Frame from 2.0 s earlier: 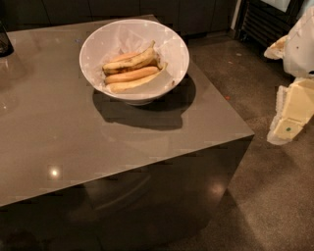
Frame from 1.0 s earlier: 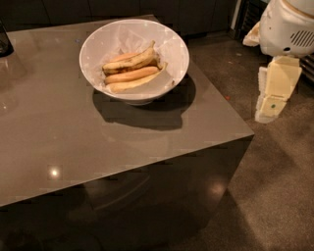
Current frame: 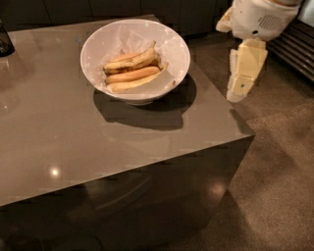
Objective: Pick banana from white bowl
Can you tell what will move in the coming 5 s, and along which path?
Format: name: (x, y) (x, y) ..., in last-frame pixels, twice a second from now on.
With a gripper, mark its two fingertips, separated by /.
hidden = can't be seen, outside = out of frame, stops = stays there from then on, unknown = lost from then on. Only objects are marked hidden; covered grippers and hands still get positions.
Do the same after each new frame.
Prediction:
robot gripper: (233, 99)/(218, 28) (219, 89)/(204, 22) (210, 86)/(198, 20) (198, 81)/(189, 18) (189, 75)/(178, 15) (179, 69)/(168, 14) (170, 64)/(159, 20) (164, 61)/(157, 27) (162, 63)/(155, 27) (161, 66)/(154, 37) (160, 67)/(155, 46)

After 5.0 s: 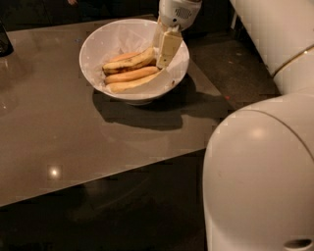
robot gripper: (160, 67)/(155, 46) (161, 70)/(155, 50) (160, 73)/(154, 53) (159, 75)/(154, 57) (158, 77)/(153, 60) (158, 78)/(153, 61) (158, 78)/(153, 61) (158, 78)/(153, 62) (158, 78)/(153, 62) (163, 82)/(154, 59) (175, 92)/(158, 51)

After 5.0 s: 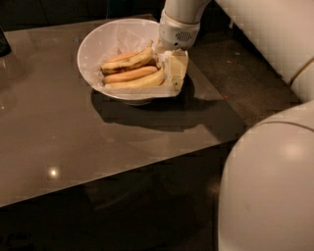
brown-spotted banana: (132, 61) (132, 61) (132, 61) (132, 61) (132, 61) (132, 61) (132, 61) (131, 61) (130, 62) (127, 63) (126, 64)
robot gripper: (175, 92)/(158, 51) (184, 94)/(161, 41) (185, 93)/(162, 39) (187, 87)/(162, 33) (189, 82)/(162, 27) (185, 76)/(159, 27) (175, 74)/(154, 40) (165, 76)/(150, 55) (158, 81)/(145, 63) (156, 82)/(142, 65) (155, 83)/(140, 67)

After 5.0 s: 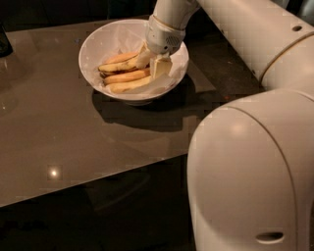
robot gripper: (155, 83)/(140, 67) (156, 83)/(141, 69) (159, 85)/(145, 73) (160, 85)/(148, 75) (163, 85)/(150, 76) (164, 85)/(151, 75) (164, 85)/(152, 75) (163, 85)/(152, 75) (162, 84)/(152, 76) stops

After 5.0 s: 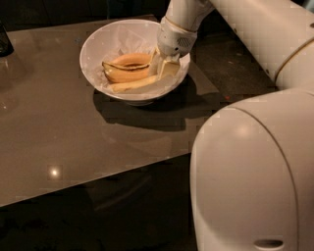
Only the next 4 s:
yellow banana: (137, 83) (137, 82) (137, 82) (133, 76) (130, 71) (127, 75) (124, 80) (122, 85) (117, 100)
robot gripper: (161, 83)/(152, 76) (159, 83)/(151, 74) (158, 82)/(150, 74) (152, 76)/(146, 64) (149, 70)/(142, 55) (147, 76)/(140, 60) (144, 81)/(137, 64) (143, 87)/(136, 69) (138, 102)/(131, 84)

